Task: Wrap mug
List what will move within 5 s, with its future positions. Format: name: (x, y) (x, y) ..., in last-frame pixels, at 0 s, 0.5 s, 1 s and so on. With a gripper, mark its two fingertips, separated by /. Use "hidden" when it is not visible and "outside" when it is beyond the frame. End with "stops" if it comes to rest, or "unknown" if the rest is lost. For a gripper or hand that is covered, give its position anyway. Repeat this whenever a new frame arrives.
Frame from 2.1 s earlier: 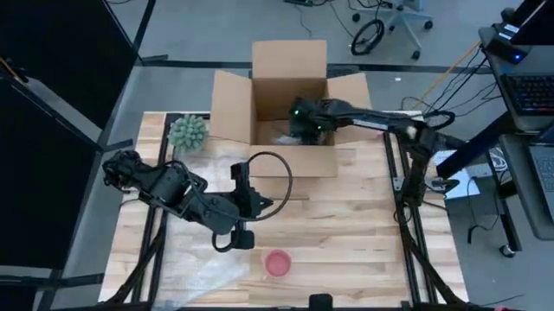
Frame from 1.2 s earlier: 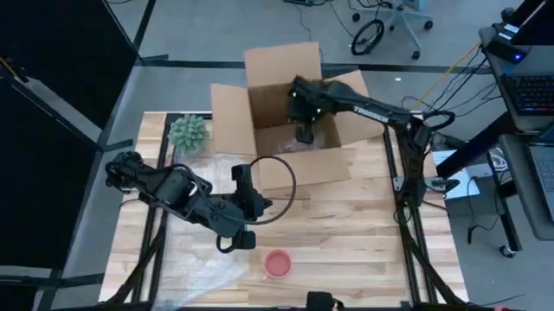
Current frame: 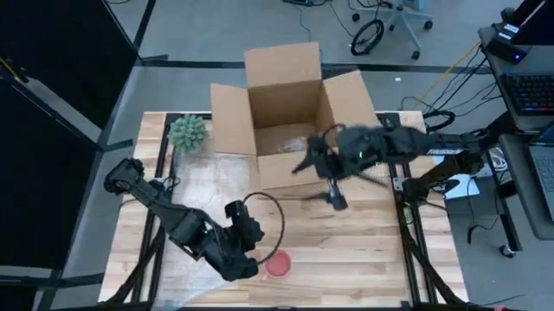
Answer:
pink mug: (277, 263) (277, 263) (277, 263) (279, 262) (286, 257) (279, 255) (264, 243) (253, 234) (247, 233) (240, 231) (233, 228)
clear bubble wrap sheet: (205, 228) (205, 228) (205, 228) (207, 228) (215, 228) (223, 229) (227, 231) stops
left gripper: (264, 232)/(264, 235) (251, 243)/(250, 246) (239, 243)/(238, 247) (235, 252)/(233, 256) (253, 259)/(251, 263) (259, 258)/(258, 262) (242, 252)/(242, 255) (232, 245)/(232, 248) (235, 240)/(235, 243) (237, 237)/(237, 239) (239, 234)/(239, 236)
right gripper: (293, 172)/(303, 199) (310, 237)/(319, 263) (285, 251)/(289, 275) (273, 248)/(277, 269) (278, 246)/(282, 263) (273, 243)/(277, 260) (261, 231)/(264, 249) (252, 223)/(255, 241) (246, 222)/(249, 240) (252, 218)/(255, 238) (265, 210)/(269, 234)

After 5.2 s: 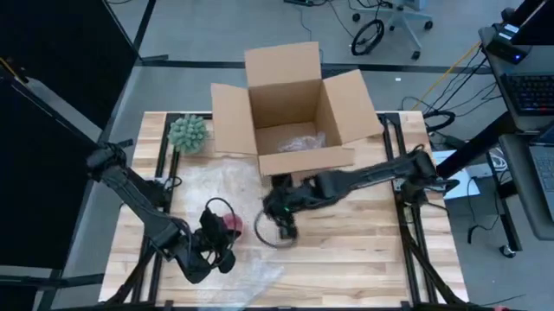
clear bubble wrap sheet: (229, 232) (229, 232) (229, 232) (227, 232) (225, 225) (224, 218) (222, 212) (223, 211) stops
left gripper: (240, 232)/(240, 235) (241, 237)/(241, 239) (238, 251)/(238, 253) (235, 257)/(235, 259) (235, 254)/(235, 257) (236, 252)/(236, 255) (238, 248)/(238, 251) (236, 227)/(235, 235) (236, 209)/(232, 227) (240, 203)/(235, 225) (242, 202)/(238, 224)
right gripper: (270, 207)/(274, 232) (282, 268)/(297, 289) (288, 277)/(300, 295) (269, 287)/(267, 295) (263, 253)/(262, 260) (256, 220)/(256, 224) (251, 192)/(252, 197) (254, 190)/(253, 204) (265, 185)/(265, 205) (267, 197)/(267, 218) (267, 209)/(267, 226)

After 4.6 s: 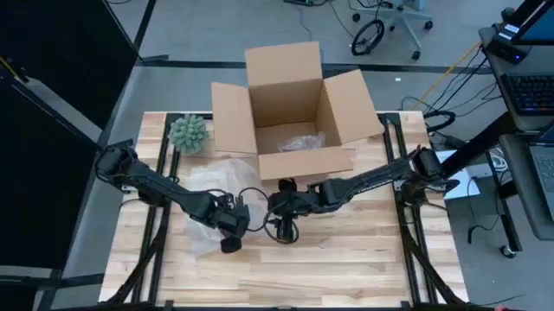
pink mug: hidden hidden hidden (230, 228) hidden hidden hidden hidden (223, 258) stops
clear bubble wrap sheet: (225, 207) (225, 207) (225, 208) (225, 209) (225, 208) (225, 208) (228, 219) (232, 232) (235, 242) stops
left gripper: (241, 202)/(236, 225) (243, 201)/(239, 224) (241, 198)/(237, 220) (238, 192)/(234, 212) (237, 197)/(235, 207) (239, 203)/(238, 207) (236, 217)/(235, 221) (232, 233)/(231, 237) (229, 245)/(228, 249) stops
right gripper: (267, 200)/(267, 222) (267, 212)/(267, 227) (267, 215)/(267, 229) (267, 215)/(267, 229) (268, 215)/(267, 229) (268, 215)/(267, 229) (271, 214)/(269, 227) (275, 213)/(271, 225) (276, 214)/(273, 221) (275, 211)/(274, 214) (274, 209)/(273, 213)

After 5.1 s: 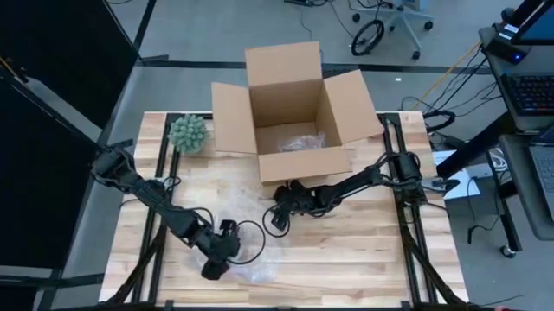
left gripper: (229, 245)/(228, 249) (231, 244)/(229, 247) (234, 239)/(230, 248) (241, 230)/(232, 250) (245, 221)/(235, 247) (248, 213)/(239, 240) (248, 209)/(239, 237) (245, 207)/(236, 235) (240, 207)/(233, 237) (240, 223)/(232, 252) (248, 238)/(240, 263)
right gripper: (274, 209)/(273, 213) (270, 212)/(270, 216) (265, 211)/(266, 215) (262, 210)/(263, 212) (261, 209)/(262, 212) (262, 210)/(263, 213) stops

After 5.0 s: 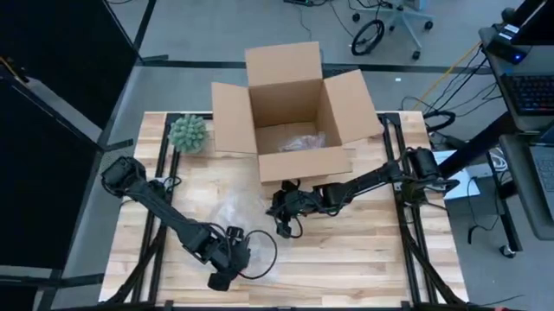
left gripper: (248, 238)/(240, 263) (248, 236)/(239, 262) (247, 234)/(238, 261) (244, 226)/(237, 255) (246, 226)/(241, 255) (249, 226)/(244, 255) (252, 227)/(248, 257) (249, 226)/(245, 255) (246, 224)/(241, 253) (242, 227)/(239, 250) (236, 248)/(234, 266)
right gripper: (266, 212)/(267, 214) (266, 212)/(267, 214) (266, 212)/(267, 214) (266, 212)/(267, 214) (266, 212)/(267, 214) (266, 212)/(267, 214) (262, 214)/(263, 217) (256, 223)/(257, 226) (252, 229)/(253, 232) (252, 234)/(252, 236) (254, 243)/(255, 245)

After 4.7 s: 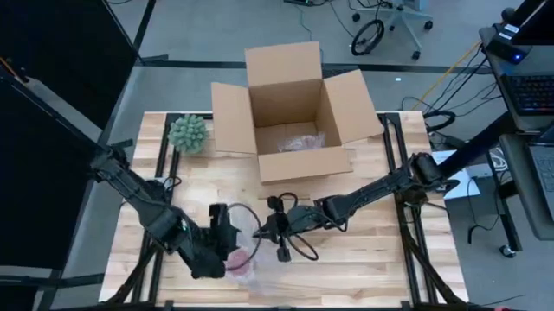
pink mug: (239, 263) (238, 263) (239, 263) (247, 255) (254, 256) stops
clear bubble wrap sheet: (241, 250) (239, 251) (239, 251) (251, 248) (259, 249) stops
left gripper: (240, 230)/(238, 248) (233, 261)/(232, 277) (232, 276)/(232, 282) (242, 273)/(242, 277) (246, 272)/(246, 276) (247, 272)/(247, 276) (248, 266)/(249, 276) (249, 252)/(250, 274) (249, 243)/(250, 268) (251, 235)/(251, 263) (253, 236)/(253, 263)
right gripper: (252, 235)/(253, 238) (256, 248)/(257, 251) (255, 247)/(256, 250) (255, 260)/(256, 263) (256, 255)/(256, 261) (257, 246)/(255, 262) (260, 247)/(258, 270) (260, 247)/(258, 270) (259, 248)/(259, 270) (259, 245)/(260, 266) (261, 227)/(263, 245)

